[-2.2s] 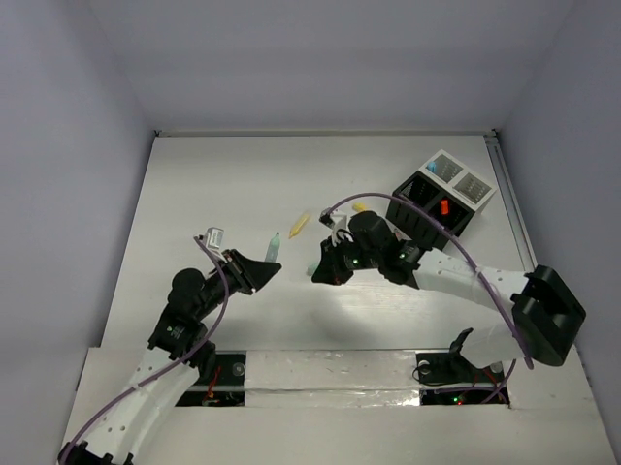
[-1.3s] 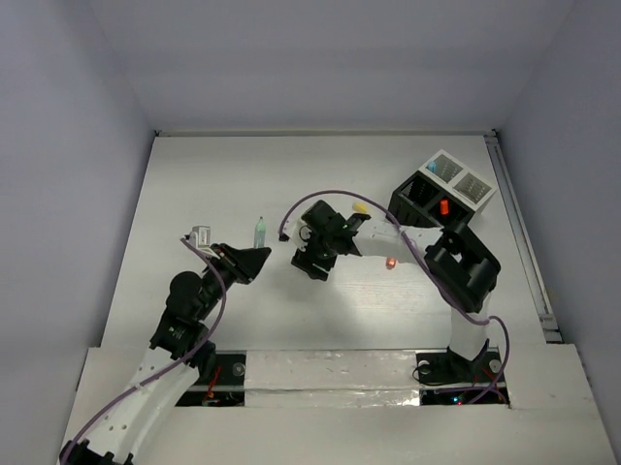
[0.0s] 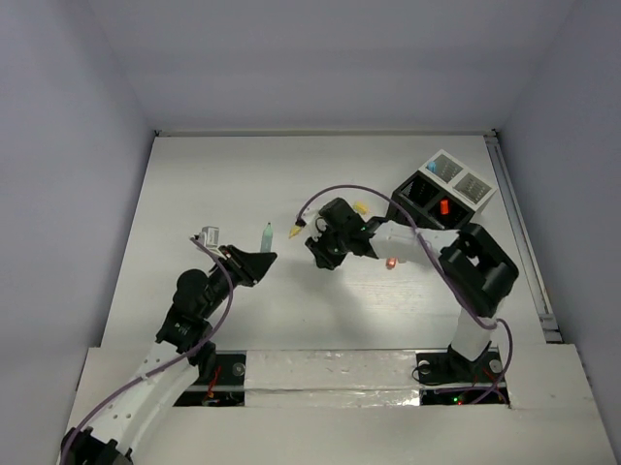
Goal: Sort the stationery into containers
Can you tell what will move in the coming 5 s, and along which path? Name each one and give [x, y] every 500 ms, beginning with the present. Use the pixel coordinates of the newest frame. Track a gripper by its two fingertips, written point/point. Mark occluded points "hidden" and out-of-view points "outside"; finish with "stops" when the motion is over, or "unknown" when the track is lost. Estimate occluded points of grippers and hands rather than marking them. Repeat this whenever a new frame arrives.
green highlighter body: [266, 243] [279, 238] [285, 234] [288, 232] [289, 229] [289, 226] [290, 224] [293, 223] [299, 222] [307, 219] [313, 214]
green highlighter cap: hidden [313, 218] [308, 198] [303, 198] [300, 198] [297, 201] [294, 202] [298, 201] [305, 201] [314, 199] [318, 194]
left gripper: [278, 255]/[273, 253] [290, 251]/[285, 249] [295, 247]/[290, 246] [299, 247]/[294, 244] [299, 244]/[295, 242] [300, 242]/[295, 239] [300, 239]/[296, 236] [303, 237]/[298, 234] [308, 235]/[303, 232] [317, 234]/[312, 231] [324, 228]/[319, 225]
right gripper: [319, 266]/[312, 256] [307, 222]/[313, 218] [302, 200]/[307, 201] [297, 198]/[302, 201] [294, 199]/[298, 201] [291, 202]/[296, 203] [288, 203]/[293, 205] [291, 202]/[296, 204] [298, 201]/[303, 203] [307, 200]/[312, 202] [309, 196]/[315, 197]

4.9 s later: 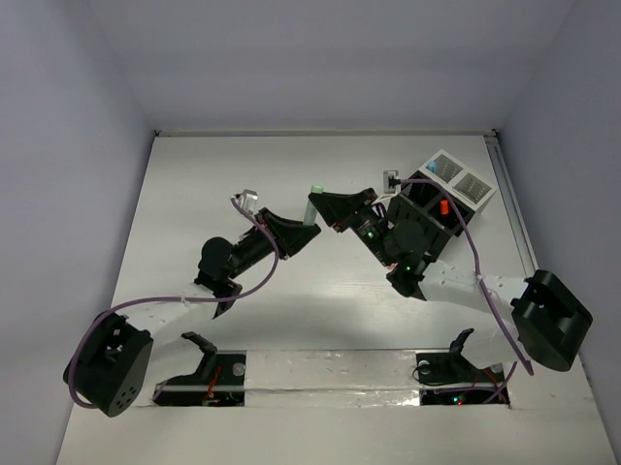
green highlighter body: [310, 214] [318, 215] [323, 217] [316, 225] [313, 234] [313, 236] hidden hidden hidden hidden [449, 175]
green highlighter cap: [316, 194] [321, 193] [324, 195] [317, 206] [313, 213] [341, 197] [429, 144] hidden hidden hidden [454, 171]
left gripper: [321, 229]/[316, 226] [330, 228]/[325, 224] [336, 229]/[330, 225] [327, 238]/[323, 233] [320, 235]/[315, 229] [315, 246]/[304, 236] [311, 259]/[295, 245] [309, 264]/[290, 249] stops
right gripper: [308, 196]/[313, 198] [313, 196]/[319, 197] [316, 199]/[322, 199] [311, 212]/[316, 212] [306, 218]/[312, 219] [335, 200]/[342, 201] [424, 147]/[435, 147] [450, 128]/[462, 122] [447, 125]/[466, 130] [446, 139]/[465, 134] [401, 243]/[415, 247]

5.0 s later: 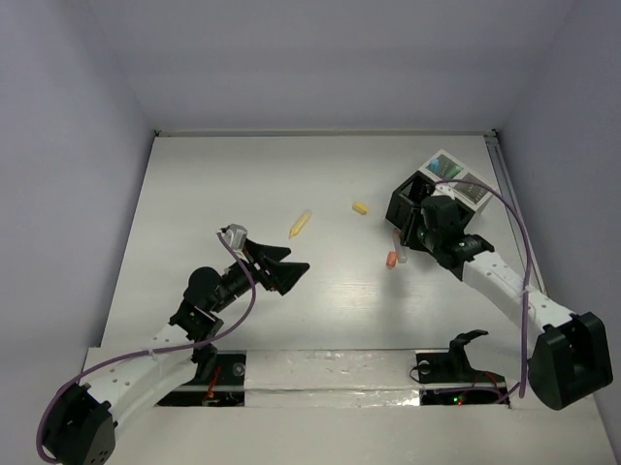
grey highlighter with orange tip: [399, 246] [399, 246] hidden hidden hidden hidden hidden hidden hidden [338, 223] [314, 239]
orange highlighter cap: [391, 260] [391, 260] [392, 259] [373, 263] [368, 263] stops
left gripper: [310, 265]/[291, 250] [310, 267]/[293, 251] [310, 268]/[294, 252] [310, 268]/[294, 252] [311, 269]/[295, 252] [311, 269]/[295, 253] [311, 269]/[295, 253] [312, 270]/[295, 254] [315, 268]/[298, 257] [315, 261]/[299, 257] [311, 253]/[298, 250]
right gripper: [401, 243]/[415, 247] [396, 256]/[419, 260] [390, 254]/[406, 256] [368, 263]/[383, 263] [368, 259]/[390, 260] [378, 256]/[404, 256] [378, 252]/[404, 250] [376, 255]/[388, 254] [366, 246]/[376, 245] [335, 242]/[343, 238] [312, 258]/[320, 251]

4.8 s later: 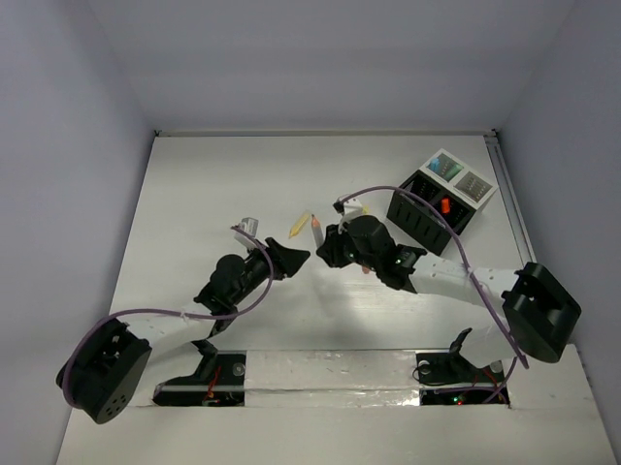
grey highlighter with orange tip: [318, 233] [307, 246] [313, 252] [319, 258] [324, 263] [323, 264] [320, 261] [318, 260] [318, 261] [318, 263] [310, 253]
left gripper: [310, 254]/[297, 252] [312, 251]/[300, 248] [318, 256]/[308, 253] [323, 262]/[316, 258] [326, 267]/[321, 263] [328, 273]/[321, 268] [329, 282]/[321, 275] [328, 282]/[323, 277] [328, 281]/[323, 276] [329, 281]/[324, 277] [323, 269]/[318, 265]
right gripper: [316, 253]/[324, 246] [307, 265]/[314, 259] [311, 262]/[321, 250] [316, 258]/[327, 242] [318, 258]/[329, 240] [316, 259]/[325, 246] [314, 254]/[321, 247] [311, 254]/[319, 247] [310, 255]/[319, 248] [310, 257]/[318, 250] [326, 250]/[335, 242]

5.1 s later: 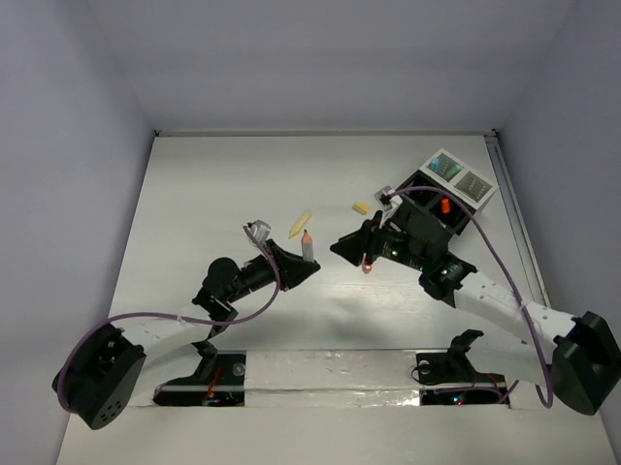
orange highlighter cap: [367, 263] [367, 263] [364, 256] [351, 223] [318, 216] [298, 220] [298, 220] [298, 222] [298, 227] [300, 232] [305, 237]
right gripper: [330, 248]/[340, 239] [353, 258]/[372, 257] [355, 259]/[374, 256] [345, 225]/[356, 221] [312, 218]/[319, 214] [292, 221]/[299, 219] [292, 221]/[299, 219] [292, 224]/[299, 221] [292, 229]/[299, 226] [293, 233]/[300, 232] [298, 237]/[304, 236]

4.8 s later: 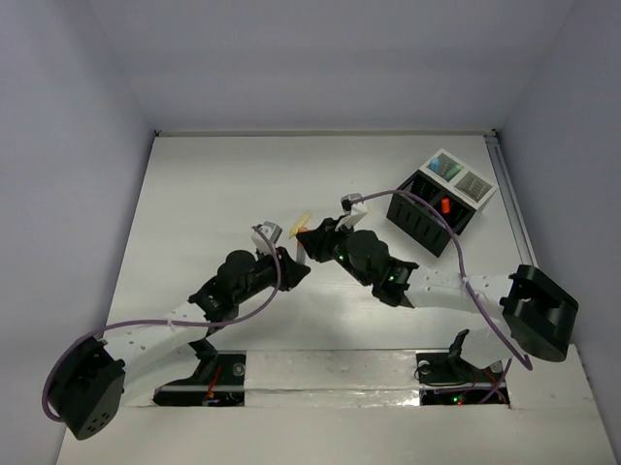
grey highlighter with orange tip: [301, 251] [305, 253] [311, 235] [317, 217] [391, 166] hidden hidden hidden hidden hidden [443, 172]
orange highlighter cap: [303, 235] [308, 238] [314, 218] [320, 198] hidden hidden hidden hidden hidden hidden [447, 167]
left gripper: [310, 268]/[306, 265] [311, 273]/[306, 268] [315, 270]/[307, 265] [318, 267]/[308, 261] [319, 274]/[304, 264] [311, 272]/[292, 260] [305, 268]/[283, 257] [301, 264]/[276, 256] [294, 261]/[268, 254] [287, 257]/[260, 252] [279, 254]/[253, 251]
right gripper: [295, 235]/[302, 234] [302, 238]/[309, 238] [308, 219]/[315, 218] [315, 199]/[322, 197] [390, 153]/[399, 149] [435, 139]/[445, 136] [435, 148]/[454, 148] [418, 146]/[444, 146] [379, 162]/[404, 158] [332, 195]/[355, 190] [284, 228]/[306, 222]

